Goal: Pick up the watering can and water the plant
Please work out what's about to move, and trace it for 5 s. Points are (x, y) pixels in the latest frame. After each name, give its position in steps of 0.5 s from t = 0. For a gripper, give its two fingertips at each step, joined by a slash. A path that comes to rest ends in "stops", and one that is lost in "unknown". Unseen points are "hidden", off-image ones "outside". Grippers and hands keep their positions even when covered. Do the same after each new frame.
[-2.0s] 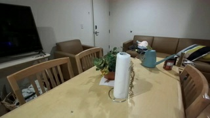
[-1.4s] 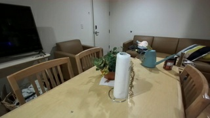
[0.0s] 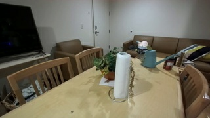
gripper: outside outside outside (204, 17)/(205, 12) (195, 21)/(190, 16) (188, 36)/(177, 34) (187, 39)/(175, 37) (193, 34)/(178, 33) (195, 30)/(180, 29) (178, 40)/(165, 38) (178, 41)/(165, 39)

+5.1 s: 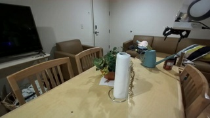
gripper: (178, 41)/(165, 40) (181, 43)/(168, 43) (180, 42)/(168, 43) (179, 41)/(168, 43) (175, 43)/(165, 46) (173, 46)/(165, 50) (171, 50)/(165, 54) (170, 52)/(165, 57) (170, 54)/(165, 59) (170, 56)/(165, 60) (169, 57)/(165, 60)

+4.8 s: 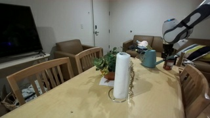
teal watering can: (151, 59) (152, 59) (152, 57) (152, 56) (150, 54) (147, 56) (147, 57) (146, 59) (144, 60) (141, 62) (139, 63)
gripper: (170, 56)/(165, 61) (168, 58)/(166, 60) (167, 57)/(166, 58) (164, 52)/(163, 53) (164, 50)/(162, 51) (162, 54)/(160, 55) (162, 54)/(161, 55) (162, 55)/(160, 56) (157, 59)/(155, 60) (154, 63)/(152, 64) (154, 63)/(152, 64)

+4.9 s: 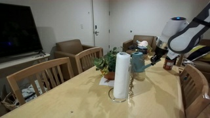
teal watering can: (139, 63) (139, 63) (140, 64) (142, 65) (146, 66) (149, 68) (149, 70) (150, 72) stops
gripper: (154, 63)/(152, 64) (154, 64)/(153, 65) (156, 68)/(154, 70) (159, 71)/(158, 72) (166, 66)/(164, 67) (169, 67)/(168, 69) (169, 73)/(168, 75) (174, 76)/(174, 78) (177, 76)/(175, 81) (178, 72)/(175, 81) (178, 63)/(174, 71)

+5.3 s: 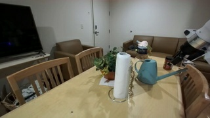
gripper: (173, 57)/(169, 64) (162, 40)/(158, 47) (162, 39)/(158, 46) (162, 40)/(158, 47) (161, 40)/(158, 47) (163, 40)/(161, 47) (162, 40)/(160, 47) (160, 41)/(157, 47) (155, 40)/(152, 43) (150, 47)/(145, 50) (148, 49)/(144, 52)

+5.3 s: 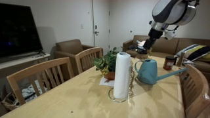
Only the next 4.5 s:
gripper: (148, 49)/(144, 52) (148, 51)/(144, 55) (153, 53)/(151, 58) (154, 49)/(153, 54) (154, 49)/(154, 53) (157, 49)/(157, 54) (157, 48)/(158, 54) (157, 49)/(158, 55) (150, 52)/(150, 57) (148, 55)/(148, 61)

